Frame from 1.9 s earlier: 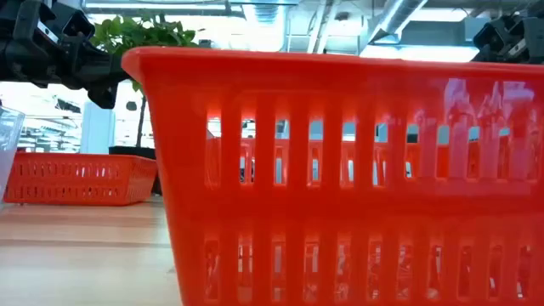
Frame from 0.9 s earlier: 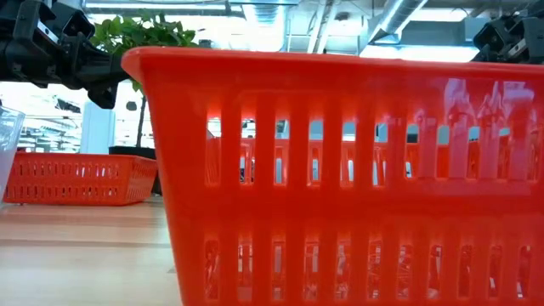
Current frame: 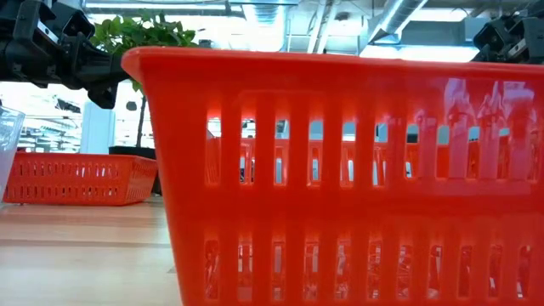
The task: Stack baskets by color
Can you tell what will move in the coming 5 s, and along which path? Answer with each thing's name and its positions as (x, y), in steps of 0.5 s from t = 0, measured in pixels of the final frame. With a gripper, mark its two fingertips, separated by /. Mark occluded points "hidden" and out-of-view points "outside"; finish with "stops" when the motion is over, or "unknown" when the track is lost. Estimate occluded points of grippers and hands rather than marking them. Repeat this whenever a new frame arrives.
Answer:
shallow red basket: (79, 178) (79, 178) (79, 178) (79, 178) (79, 178) (79, 178) (79, 178) (79, 178) (81, 178) (106, 166) (189, 122)
robot's left gripper: (140, 70)/(140, 70) (141, 70)/(141, 70) (144, 53)/(144, 53) (148, 65)/(148, 65) (163, 82)/(162, 77) (167, 105)/(161, 102) (161, 119)/(155, 119) (145, 155)/(136, 160) (133, 192)/(123, 196) (147, 171)/(147, 172) (215, 98)/(215, 98)
robot's right gripper: (426, 83)/(423, 87) (426, 83)/(423, 87) (424, 60)/(421, 63) (413, 45)/(413, 48) (379, 48)/(377, 54) (434, 89)/(422, 99) (475, 133)/(456, 137) (469, 136)/(451, 139) (469, 135)/(451, 138) (467, 135)/(450, 139) (448, 95)/(433, 106)

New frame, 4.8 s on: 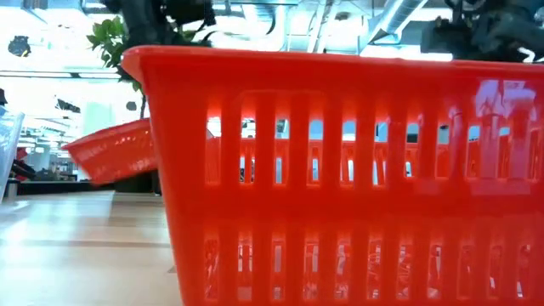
shallow red basket: (140, 146) (263, 86) (391, 30) (479, 35) (492, 46) (455, 60) (392, 84) (358, 108) (344, 117) (341, 127) (352, 139)
robot's left gripper: (184, 133)/(184, 133) (286, 24)/(286, 24) (398, 8)/(398, 8) (470, 29)/(470, 29) (467, 66)/(467, 66) (415, 58)/(415, 58) (371, 82)/(371, 82) (354, 91)/(354, 91) (345, 96)/(345, 96) (336, 103)/(336, 103) (339, 102)/(340, 100)
robot's right gripper: (453, 120)/(437, 126) (453, 50)/(439, 70) outside/(464, 19) outside outside/(503, 9) outside outside/(419, 10) (383, 25)/(390, 43) (355, 60)/(370, 71) (370, 88)/(380, 91) (383, 75)/(383, 75)

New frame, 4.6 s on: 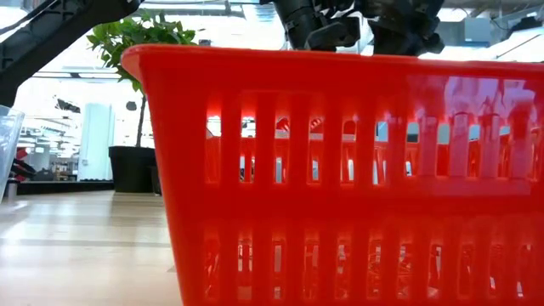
shallow red basket: (340, 129) (356, 141) (371, 154) (387, 166) (456, 164) (499, 162) (515, 164) (518, 167) (516, 180) (514, 187) (514, 187)
robot's left gripper: (335, 103)/(335, 103) (339, 101)/(341, 98) (323, 28)/(329, 8) outside outside outside (291, 9)/outside (292, 1)/outside (292, 2)/outside (290, 6)/outside (274, 35)/(274, 7)
robot's right gripper: (373, 88)/(378, 90) (386, 73)/(386, 73) (399, 74)/(399, 74) (441, 66)/(441, 66) (522, 87)/(522, 87) (534, 76)/(534, 76) outside outside outside (527, 79)/(542, 83) (464, 46)/(467, 54)

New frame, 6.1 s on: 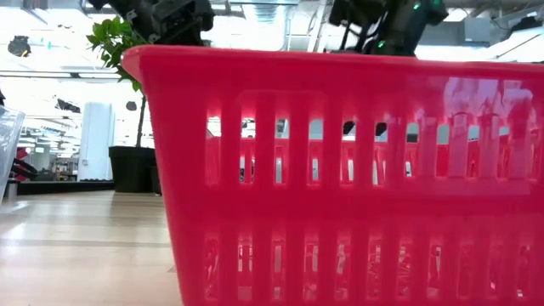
translucent white basket: (327, 174) (346, 158) (365, 148) (385, 148) (405, 147) (420, 151) (429, 164) stops
robot's left gripper: (215, 96)/(219, 81) (216, 96)/(220, 80) (215, 97)/(219, 81) (223, 89)/(228, 71) (224, 88)/(228, 70) (223, 86)/(226, 68) (224, 86)/(228, 66) (225, 85)/(229, 64) (223, 86)/(227, 66) (186, 92)/(183, 74) (179, 102)/(176, 100)
robot's right gripper: (338, 137)/(360, 148) (343, 175)/(361, 179) (344, 103)/(344, 103) (399, 88)/(399, 88) (419, 119)/(419, 119) (441, 147)/(441, 147) (443, 152)/(443, 152) (438, 153)/(448, 151) (414, 129)/(431, 129) (388, 92)/(400, 96) (371, 63)/(377, 70)

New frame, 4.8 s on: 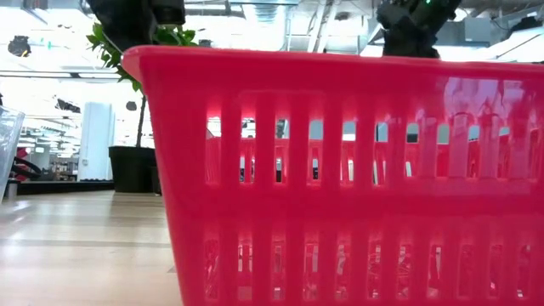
small black basket: (178, 181) (178, 181) (178, 181) (178, 181) hidden hidden hidden (276, 165) (288, 178) stops
robot's left gripper: (167, 97)/(162, 86) (190, 130)/(187, 131) (184, 168)/(180, 171) (183, 179)/(180, 183) (181, 181)/(180, 181) (195, 159)/(195, 159) (254, 102)/(254, 102) (297, 115)/(297, 115) (296, 153)/(296, 153) (289, 157)/(289, 157) (287, 158)/(287, 158)
robot's right gripper: (375, 75)/(383, 81) (376, 54)/(380, 61) (377, 78)/(379, 82) (371, 82)/(374, 86) (370, 81)/(372, 85) (373, 83)/(376, 88) (376, 86)/(378, 90) (377, 86)/(379, 90) (386, 94)/(388, 96) stops

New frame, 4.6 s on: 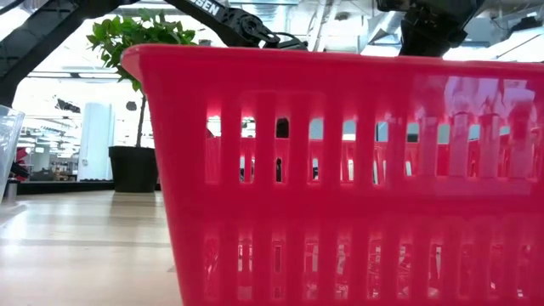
red slotted basket: (353, 180) (353, 180) (353, 180) (353, 180) (353, 180) (353, 180) (353, 180) (353, 180) (357, 116) (373, 57) (429, 81)
robot's left gripper: (288, 158)/(288, 158) (288, 158)/(288, 158) (288, 157)/(289, 159) (281, 135)/(284, 135) (263, 81)/(261, 71) (238, 36)/(225, 15) (227, 42)/(201, 23) (234, 54)/(209, 38) (232, 57)/(207, 41) (232, 59)/(208, 43) (245, 74)/(232, 60)
robot's right gripper: (384, 92)/(386, 94) (383, 92)/(385, 94) (383, 92)/(385, 94) (383, 92)/(385, 94) (377, 74)/(375, 81) outside/(372, 5) (353, 55)/(328, 90) (320, 164)/(304, 171) (329, 177)/(326, 179) (323, 45)/(322, 47) (448, 20)/(447, 20)

